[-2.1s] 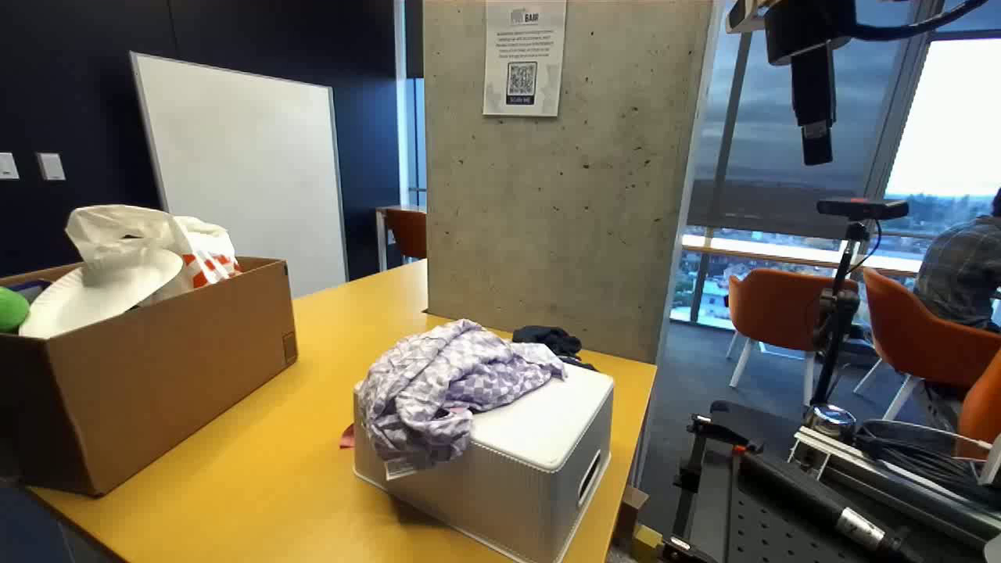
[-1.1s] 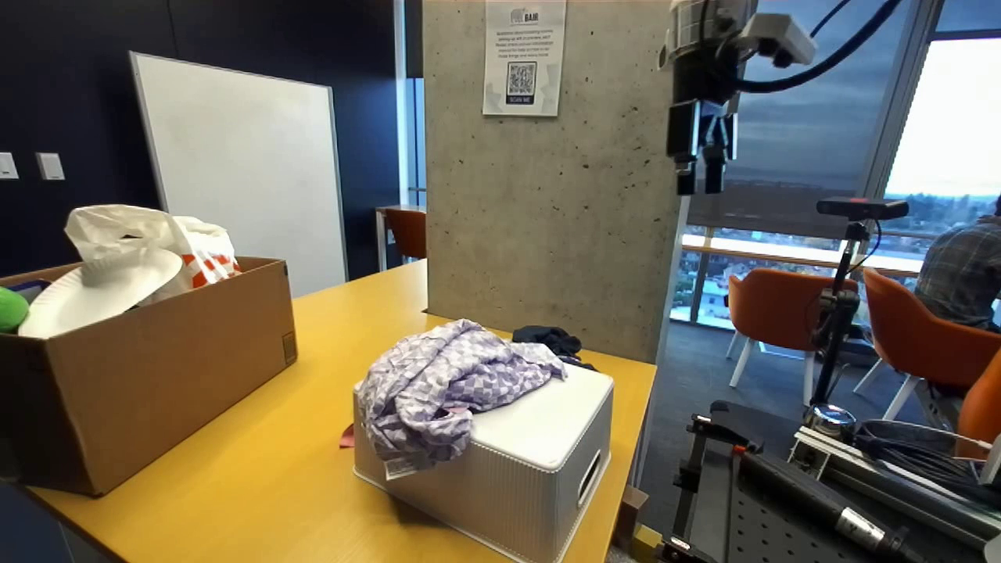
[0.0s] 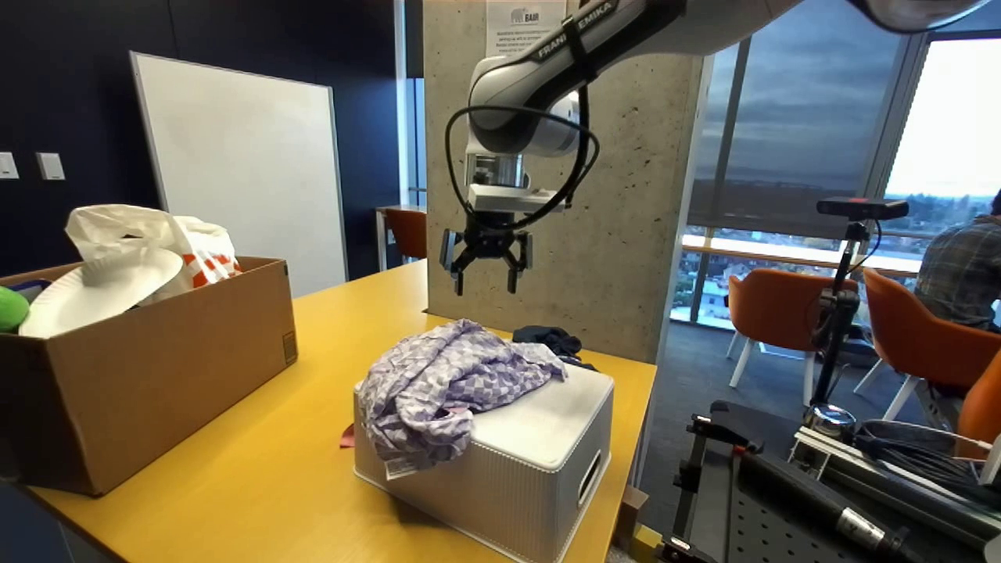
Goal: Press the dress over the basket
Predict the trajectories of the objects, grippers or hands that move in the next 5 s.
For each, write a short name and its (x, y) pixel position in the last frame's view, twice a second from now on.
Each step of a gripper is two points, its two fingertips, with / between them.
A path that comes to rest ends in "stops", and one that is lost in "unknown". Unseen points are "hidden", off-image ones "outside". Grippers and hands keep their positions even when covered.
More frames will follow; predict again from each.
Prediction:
purple checkered dress: (444, 388) (444, 388) (444, 389) (447, 388) (468, 352) (475, 333) (480, 316) (461, 321) (441, 350) (432, 382) (432, 402)
gripper: (510, 292)/(462, 295) (482, 325)/(434, 332) (468, 344)/(437, 349) (458, 341)/(455, 342) (491, 294)/(490, 294) (534, 240)/(533, 240) (494, 227)/(493, 227) (444, 241)/(442, 241) (415, 257)/(413, 257) (438, 271)/(420, 273) (524, 231)/(480, 237)

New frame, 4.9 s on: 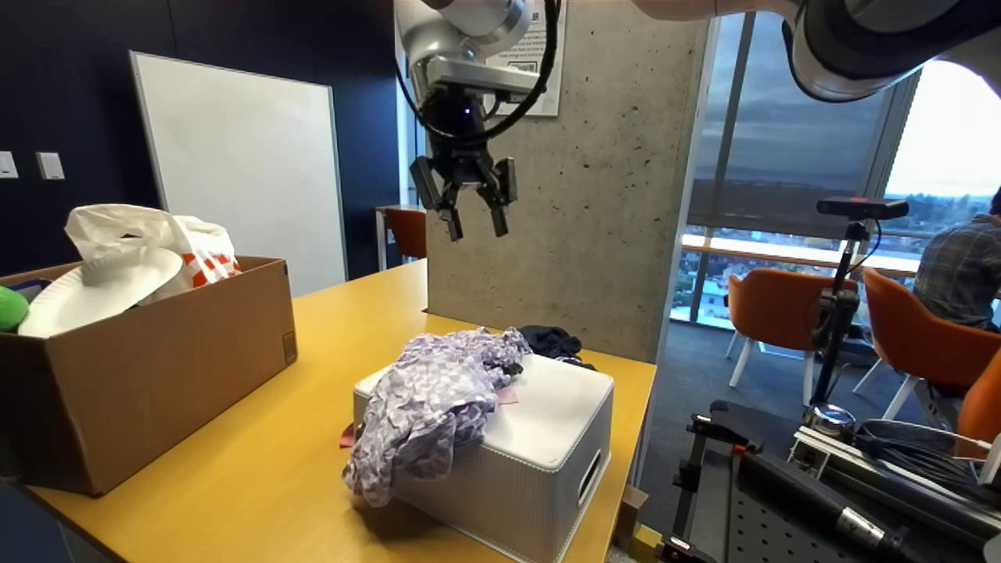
gripper: (500, 237)/(460, 242) (558, 252)/(514, 266) (562, 265)/(521, 282) (532, 263)/(481, 284) (552, 284)/(498, 298) (568, 350)/(514, 359) (566, 352)/(514, 355) (555, 355)/(504, 358) (531, 361)/(481, 363) (526, 380)/(485, 381) (509, 382)/(496, 382)

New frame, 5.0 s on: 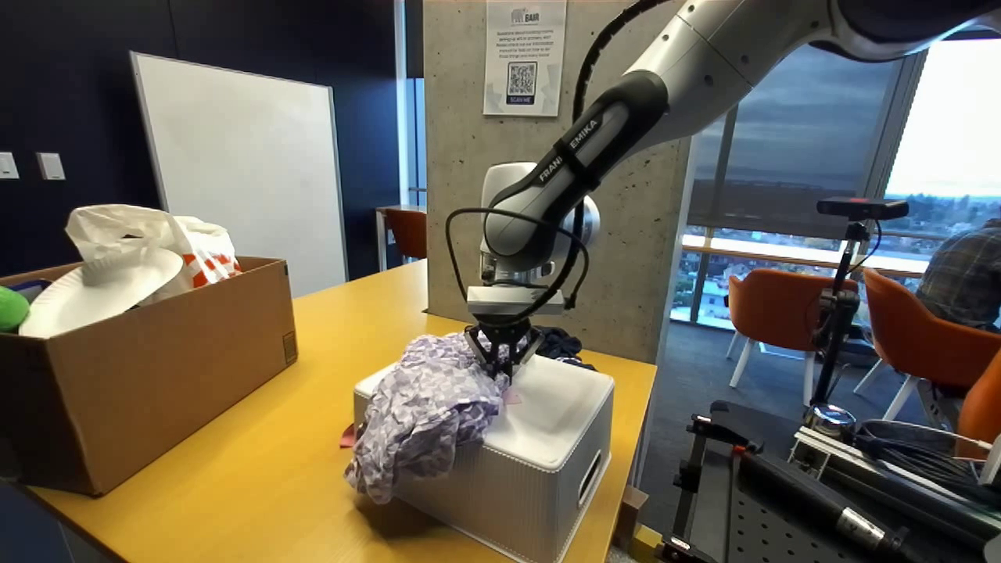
purple checkered dress: (427, 405) (446, 413) (469, 425) (495, 439) (521, 454) (534, 462) (530, 463) stops
gripper: (509, 382)/(496, 382) (527, 394)/(525, 394) (570, 403)/(568, 403) (600, 394)/(597, 394) (612, 385)/(594, 386) (606, 367)/(559, 367) (581, 340)/(530, 336) (563, 352)/(516, 347) (540, 366)/(495, 359) (526, 369)/(505, 366) (510, 356)/(508, 355)

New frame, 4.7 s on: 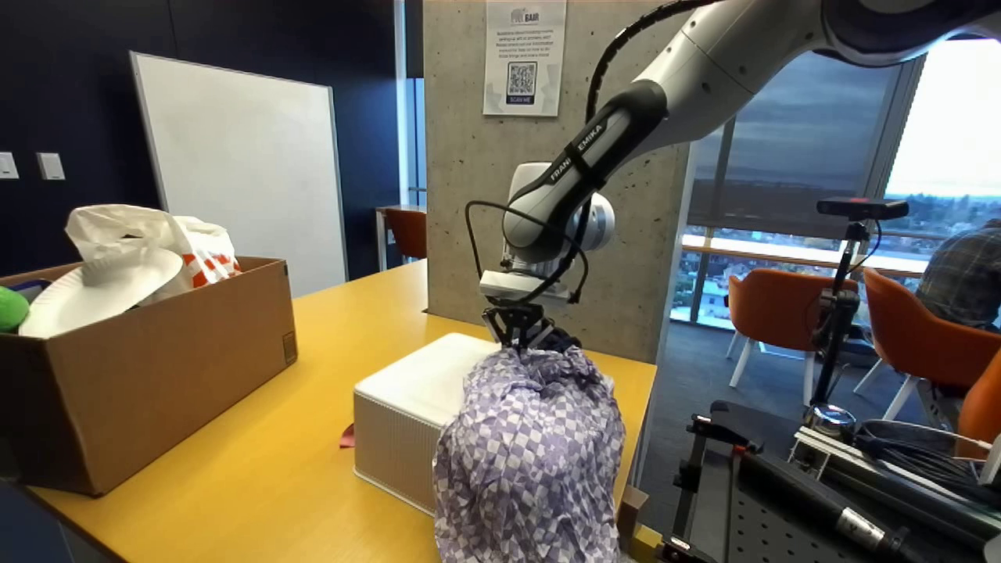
purple checkered dress: (529, 461) (526, 455) (526, 451) (525, 446) (525, 443) (524, 439) (525, 432) (528, 423) (530, 426) stops
gripper: (517, 364)/(509, 363) (505, 344)/(503, 344) (495, 327)/(492, 327) (493, 322)/(490, 322) (492, 316)/(490, 317) (489, 321)/(487, 322) (495, 310)/(493, 310) (477, 298)/(474, 298) (467, 299)/(453, 300) (470, 288)/(432, 291) (468, 303)/(420, 306)

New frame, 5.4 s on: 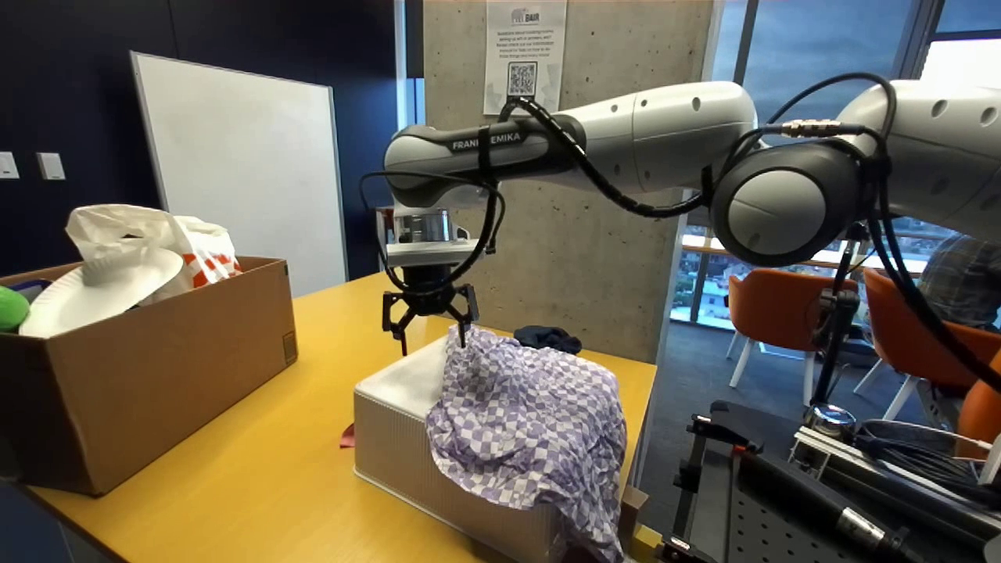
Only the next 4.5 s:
gripper: (462, 347)/(410, 355) (474, 326)/(422, 335) (502, 348)/(453, 365) (504, 366)/(472, 379) (491, 375)/(487, 377) (482, 375)/(480, 376) (462, 371)/(459, 372) (451, 370)/(447, 372) (459, 345)/(428, 361) (472, 308)/(421, 331)

